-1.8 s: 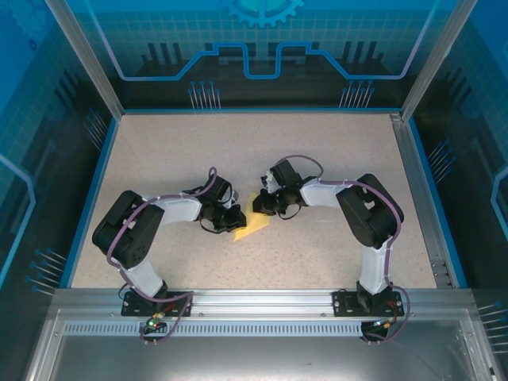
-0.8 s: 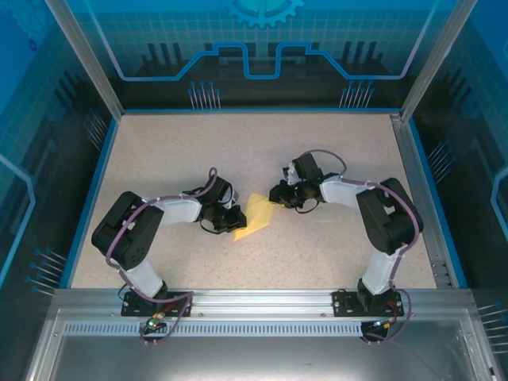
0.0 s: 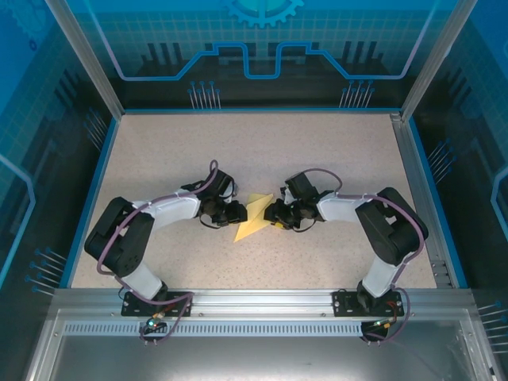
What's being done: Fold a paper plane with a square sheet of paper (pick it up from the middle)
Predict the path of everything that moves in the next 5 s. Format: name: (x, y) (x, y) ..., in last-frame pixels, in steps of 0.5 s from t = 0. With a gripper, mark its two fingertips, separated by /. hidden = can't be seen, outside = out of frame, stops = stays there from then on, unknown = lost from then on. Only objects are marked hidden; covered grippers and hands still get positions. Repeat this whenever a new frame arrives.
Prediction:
yellow folded paper: (256, 215) (256, 215) (256, 215) (255, 214) (253, 213) (251, 211) (249, 209) (248, 208) (248, 207) (251, 206) (271, 203)
robot's left gripper: (238, 221)/(245, 220) (237, 225)/(243, 224) (237, 225)/(243, 224) (238, 225)/(243, 224) (238, 225)/(243, 224) (238, 225)/(243, 225) (238, 225)/(243, 225) (238, 226)/(243, 225) (238, 226)/(242, 225) (238, 226)/(242, 224) (230, 212)/(237, 211)
robot's right gripper: (265, 219)/(272, 223) (264, 220)/(270, 223) (261, 216)/(267, 220) (263, 216)/(271, 220) (261, 218)/(269, 223) (259, 217)/(266, 222) (251, 211)/(259, 218) (250, 212)/(258, 218) (247, 211)/(253, 216) (245, 211)/(247, 212) (260, 199)/(260, 199)

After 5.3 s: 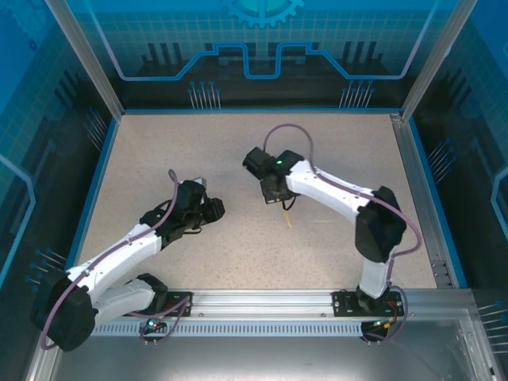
yellow folded paper: (283, 202) (269, 218) (261, 222) (258, 222) (258, 222) (258, 222) (258, 222) (258, 222) (260, 223) stops
robot's left gripper: (213, 209)/(221, 207) (199, 211)/(208, 208) (198, 213)/(208, 209) (198, 220)/(219, 211) (207, 200)/(229, 185) (201, 194)/(225, 178) (199, 193)/(223, 177) (201, 216)/(224, 205) (209, 221)/(231, 211) (210, 223)/(232, 213) (211, 227)/(233, 216)
robot's right gripper: (282, 194)/(283, 194) (272, 217)/(274, 216) (253, 229)/(268, 224) (245, 224)/(266, 218) (252, 226)/(273, 223) (248, 221)/(268, 219) (248, 223)/(268, 221) (261, 229)/(271, 229) (264, 215)/(276, 215) (265, 209)/(267, 209) (272, 211)/(279, 213)

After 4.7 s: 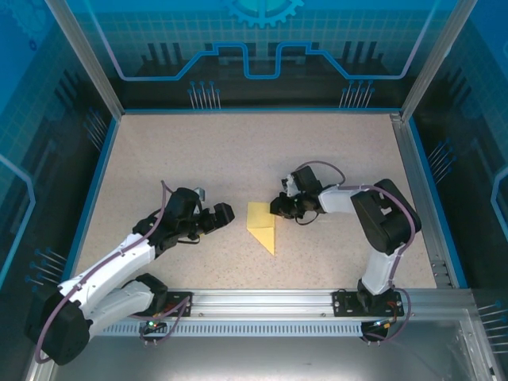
robot's left gripper: (210, 225)/(231, 215) (213, 226)/(234, 216) (221, 223)/(242, 213) (228, 227)/(248, 217) (243, 227)/(260, 218) (253, 227)/(260, 223) (257, 224)/(257, 224) stops
robot's right gripper: (270, 212)/(273, 213) (274, 205)/(279, 207) (265, 229)/(267, 229) (269, 230)/(271, 230) (272, 231)/(274, 231) (273, 231)/(274, 231) (272, 230)/(275, 231) (271, 232)/(279, 229) (265, 251)/(274, 243) (263, 245)/(268, 240) (266, 242)/(267, 241)

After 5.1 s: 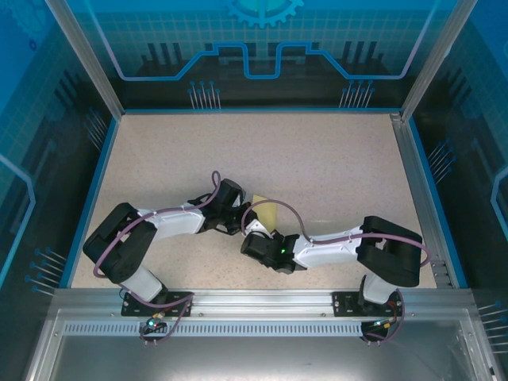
yellow folded paper: (264, 220) (257, 225) (253, 228) (255, 226) (256, 225) (256, 224) (256, 221) stops
robot's left gripper: (257, 223)/(258, 223) (245, 224)/(256, 218) (233, 219)/(248, 211) (231, 224)/(247, 215) (237, 224)/(253, 215) (241, 223)/(255, 215) (246, 223)/(260, 216) (253, 223)/(266, 216) (257, 222)/(270, 215) stops

